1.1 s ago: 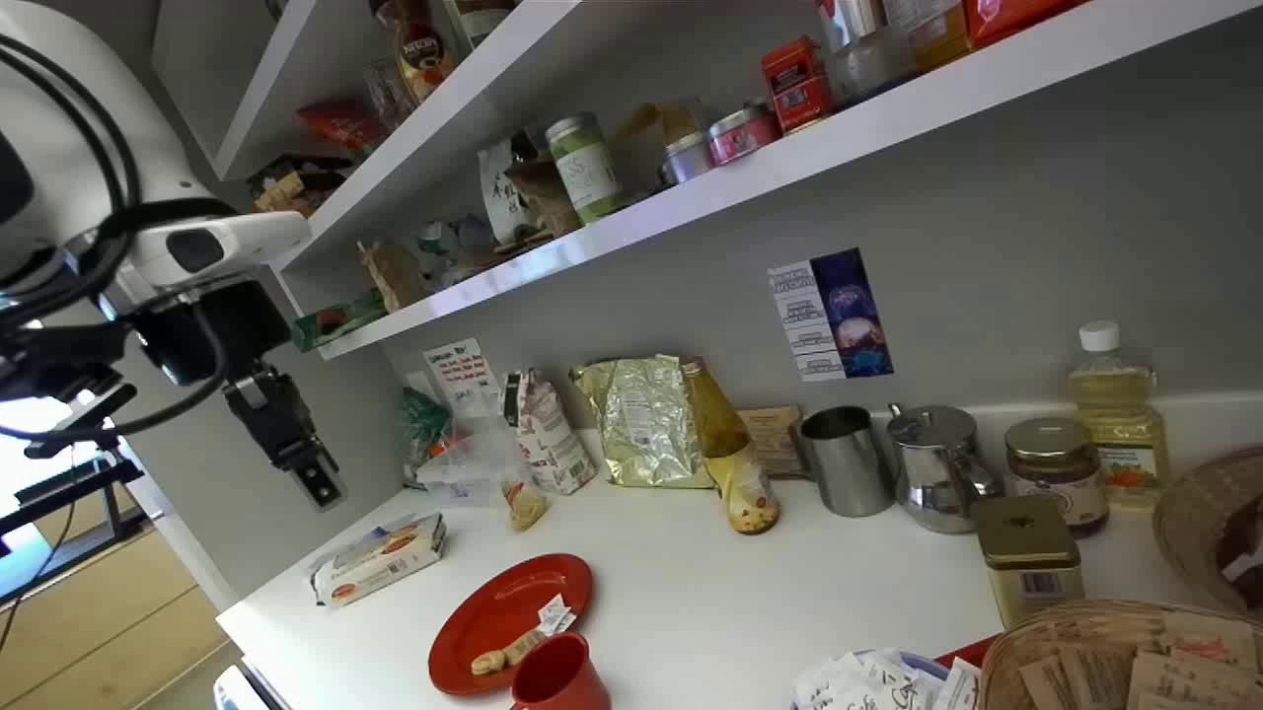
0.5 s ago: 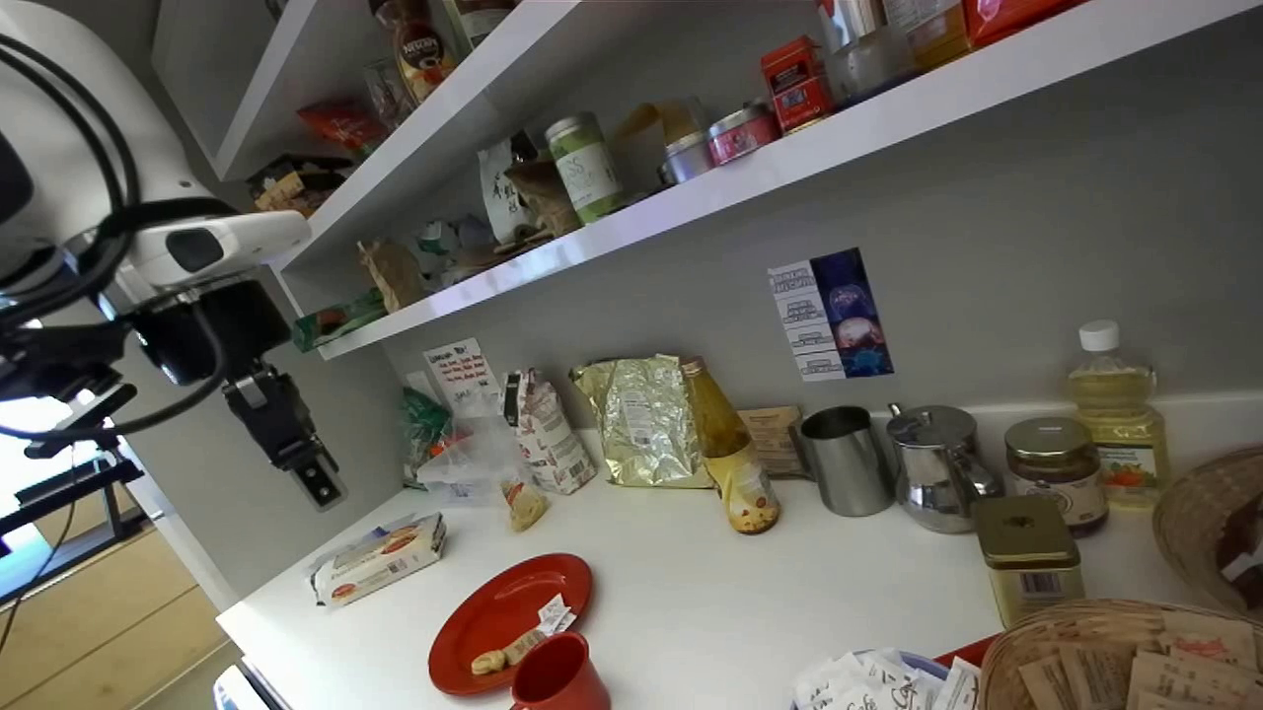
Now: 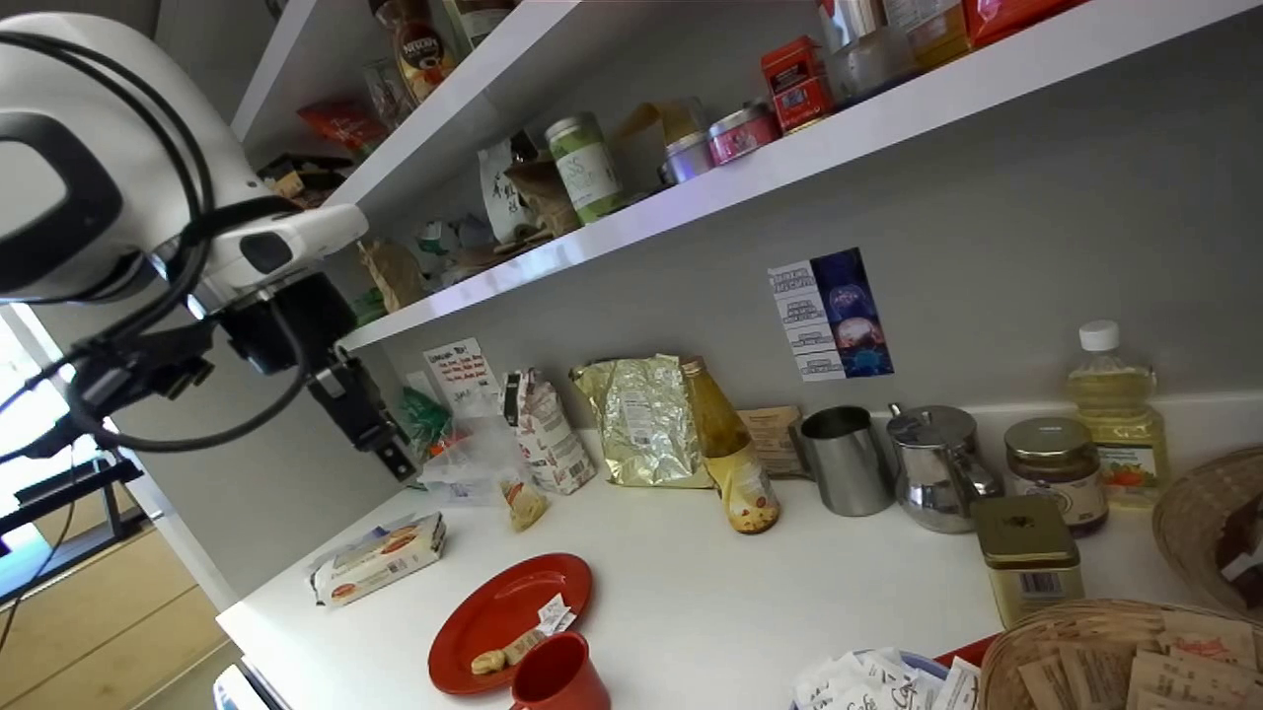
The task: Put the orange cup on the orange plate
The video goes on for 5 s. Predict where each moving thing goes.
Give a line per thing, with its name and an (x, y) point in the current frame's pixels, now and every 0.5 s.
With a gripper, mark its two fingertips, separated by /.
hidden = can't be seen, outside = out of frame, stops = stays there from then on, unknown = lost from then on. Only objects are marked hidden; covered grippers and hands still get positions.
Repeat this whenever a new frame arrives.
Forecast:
orange cup: (560, 682) (560, 682) (560, 682) (560, 682) (560, 682) (560, 682) (560, 682) (561, 683) (567, 679) (564, 630) (542, 547)
gripper: (415, 481)/(405, 454) (503, 577)/(486, 534) (537, 632)/(519, 582) (538, 668)/(518, 620) outside/(525, 657) outside/(547, 665) outside/(564, 681) outside outside (585, 664)/(584, 660) (554, 536)/(552, 535)

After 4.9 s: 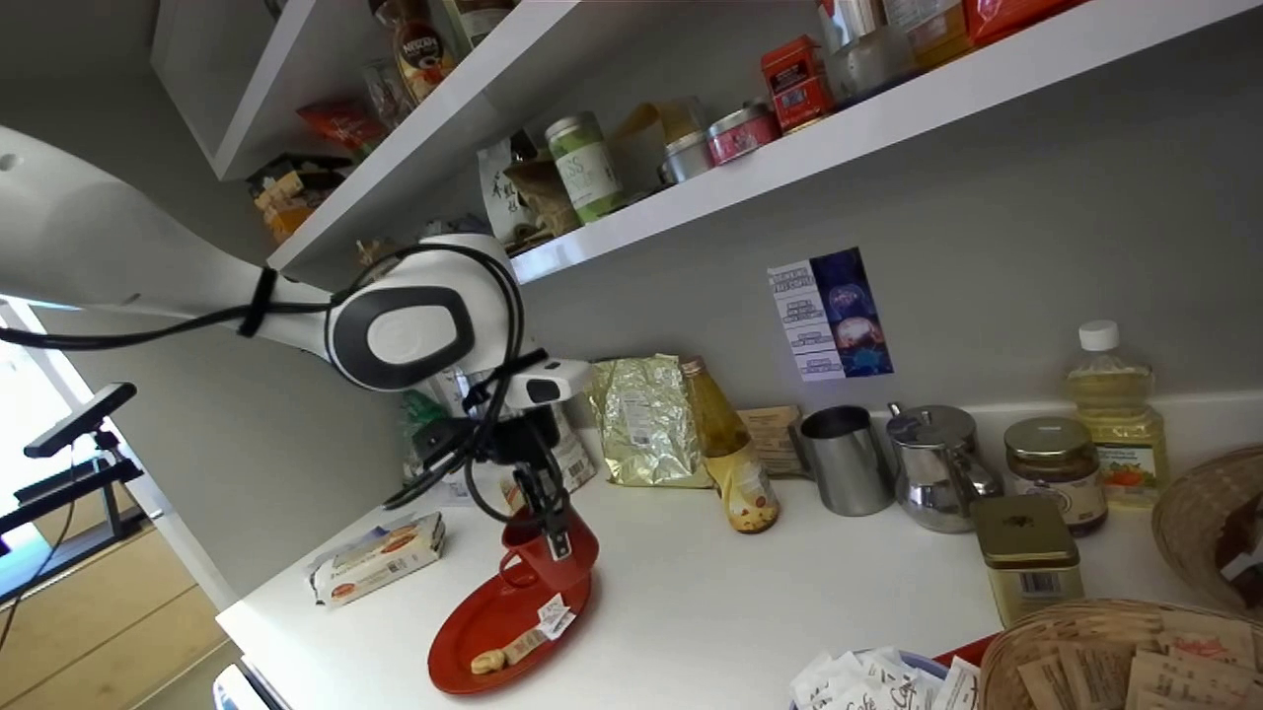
orange cup: (551, 548) (518, 543) (485, 537) (467, 553) (458, 583) (459, 597) (469, 594) (480, 607) (485, 603) stops
gripper: (567, 564)/(565, 562) (513, 496)/(510, 496) (488, 512)/(486, 512) (487, 566)/(485, 566) (474, 587)/(472, 586) (482, 599)/(479, 599) (493, 595)/(490, 595) (501, 612)/(499, 612) (507, 612)/(503, 611) (515, 598)/(498, 593) (522, 573)/(494, 564)

